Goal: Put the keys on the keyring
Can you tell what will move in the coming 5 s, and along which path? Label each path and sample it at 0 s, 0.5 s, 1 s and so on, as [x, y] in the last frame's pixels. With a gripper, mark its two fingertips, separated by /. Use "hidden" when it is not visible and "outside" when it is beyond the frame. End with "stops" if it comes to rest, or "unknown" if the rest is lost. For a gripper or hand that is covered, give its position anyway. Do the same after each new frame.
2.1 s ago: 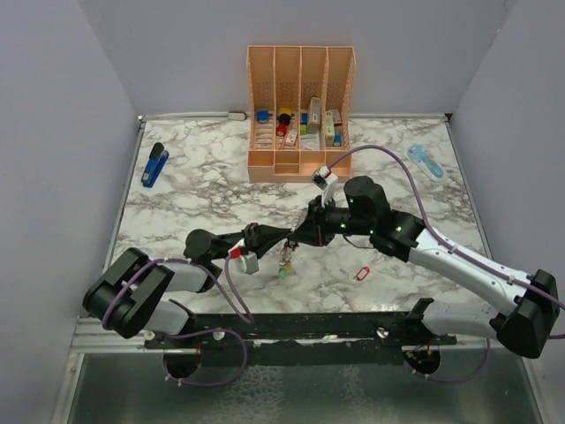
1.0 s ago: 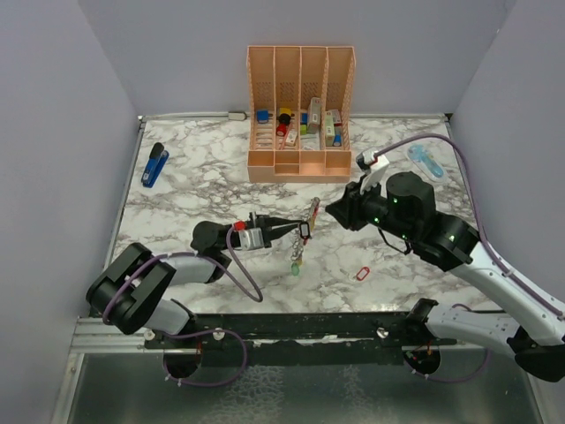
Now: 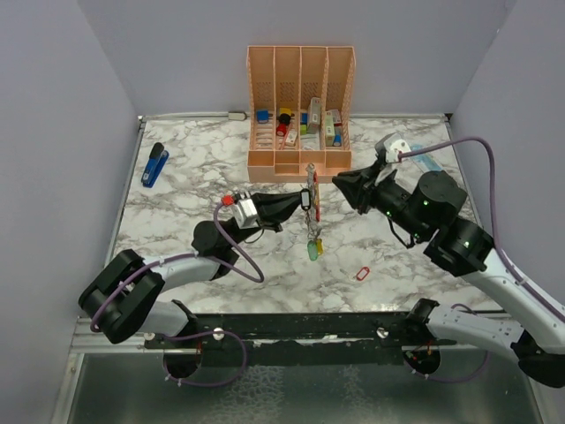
large metal keyring with red handle: [313, 201] [313, 210] [312, 213] [314, 217] [315, 219] [316, 226] [318, 231] [320, 232] [321, 232] [319, 233] [316, 234]
key with black tag: [305, 199] [307, 208] [307, 214] [307, 217] [306, 222] [306, 229] [306, 235] [306, 237] stops
robot's left gripper: [307, 191]/[307, 192] [310, 204]/[310, 204] [310, 205]/[310, 205] [311, 206]/[311, 206] [312, 210]/[312, 210] [314, 218]/[315, 219] [315, 224]/[315, 225] [315, 225]/[315, 226] [315, 227]/[315, 227] [315, 229]/[315, 229] [314, 232]/[314, 232]
robot's right gripper: [332, 178]/[336, 174] [311, 183]/[314, 180] [305, 200]/[307, 197] [306, 206]/[309, 202] [326, 206]/[331, 200] [323, 222]/[326, 213] [320, 226]/[322, 218] [316, 228]/[316, 222] [313, 229]/[314, 223] stops

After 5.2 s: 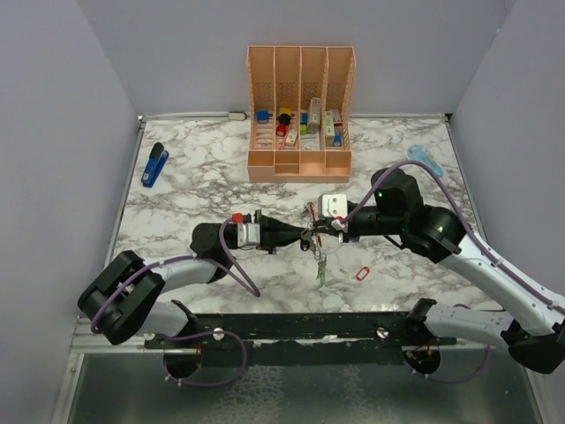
large metal keyring with red handle: [315, 235] [317, 241] [319, 248] [324, 248] [320, 245] [319, 244] stops
key with black tag: [305, 240] [311, 238] [317, 235] [326, 236] [325, 234] [325, 230] [324, 228] stops
robot's left gripper: [314, 231]/[314, 231] [312, 226]/[312, 229] [304, 210]/[305, 220] [307, 210]/[304, 231] [309, 221]/[302, 244] [309, 206]/[307, 221] [315, 215]/[312, 231] [317, 220]/[314, 233] [317, 222]/[316, 228] [318, 224]/[317, 227] [317, 223]/[317, 223]
robot's right gripper: [312, 230]/[312, 226] [312, 228]/[312, 226] [319, 238]/[319, 237] [325, 242]/[326, 240] [325, 241]/[325, 240] [323, 234]/[323, 233] [322, 230]/[323, 229] stops

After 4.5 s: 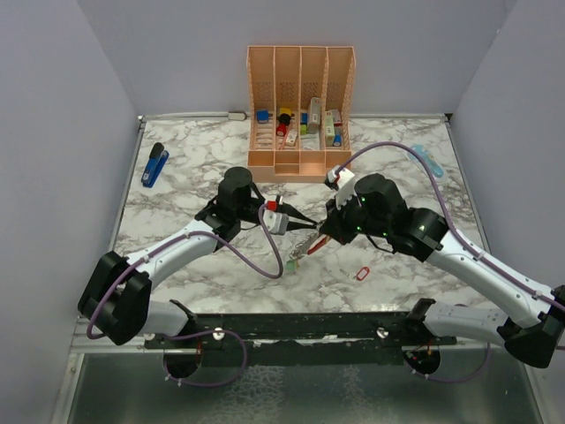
large metal keyring with red handle: [315, 240] [316, 241] [318, 241] [319, 242] [319, 237] [319, 231] [318, 225] [316, 216] stops
key with black tag: [321, 228] [321, 227] [321, 226] [320, 224] [321, 220] [322, 216] [321, 211] [318, 203] stops
robot's left gripper: [318, 224]/[317, 227] [318, 223]/[318, 223] [316, 223]/[316, 223] [315, 224]/[315, 224] [316, 219]/[313, 231] [316, 208]/[314, 221] [310, 196]/[309, 213] [317, 199]/[312, 220] [319, 200]/[314, 222] [318, 192]/[315, 214] [320, 191]/[316, 213]
robot's right gripper: [320, 229]/[321, 228] [320, 230]/[321, 229] [323, 231]/[324, 230] [323, 230]/[324, 229] [324, 228]/[325, 227] [325, 223]/[326, 222] [326, 211]/[328, 211] [324, 204]/[325, 203] stops

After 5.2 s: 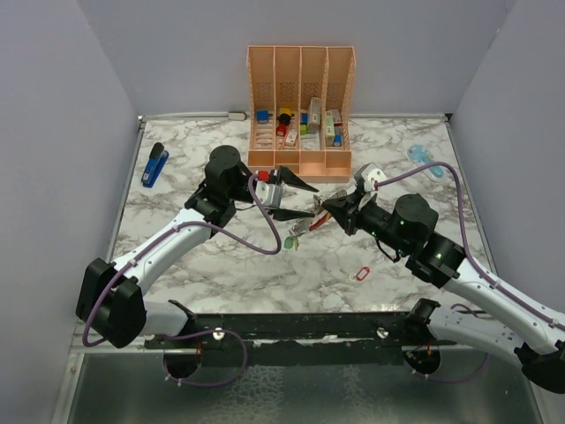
robot's left gripper: [320, 193]/[316, 215] [321, 197]/[316, 219] [321, 200]/[316, 221] [321, 198]/[317, 219] [322, 183]/[321, 204] [319, 180]/[318, 200] [318, 182]/[317, 197] [318, 195]/[315, 212] [318, 194]/[316, 208] [317, 200]/[317, 200] [315, 205]/[315, 205]
robot's right gripper: [322, 203]/[323, 202] [321, 204]/[322, 203] [321, 204]/[322, 203] [325, 199]/[326, 198] [326, 196]/[327, 195] [331, 192]/[332, 190] [327, 195]/[328, 194] [325, 197]/[326, 196] [323, 199]/[324, 198] stops

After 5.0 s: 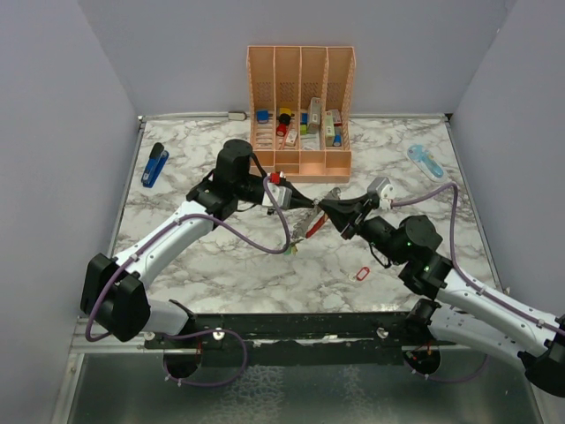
large metal keyring with red handle: [315, 217] [317, 217] [317, 218] [318, 218] [317, 218] [315, 220] [313, 221] [311, 229] [307, 248] [301, 253] [296, 252]
key with black tag: [314, 204] [314, 202] [314, 201] [314, 199] [314, 199] [313, 203] [311, 207] [310, 216] [306, 234] [299, 240] [290, 240]
robot's left gripper: [315, 205]/[315, 205] [316, 204]/[316, 204] [315, 205]/[315, 206] [317, 208]/[317, 208] [313, 211]/[313, 211] [311, 208]/[311, 208] [310, 205]/[309, 206] [309, 206]/[309, 206] [302, 230]/[302, 230] [291, 230]/[291, 230] [282, 220]/[279, 230]
robot's right gripper: [321, 200]/[322, 199] [320, 197]/[321, 196] [319, 198]/[320, 197] [317, 198]/[318, 197] [318, 202]/[319, 201] [319, 204]/[320, 203] [317, 208]/[318, 207] [314, 212]/[315, 211] [315, 230]/[316, 229] [310, 240]/[314, 238] [306, 226]/[334, 216]

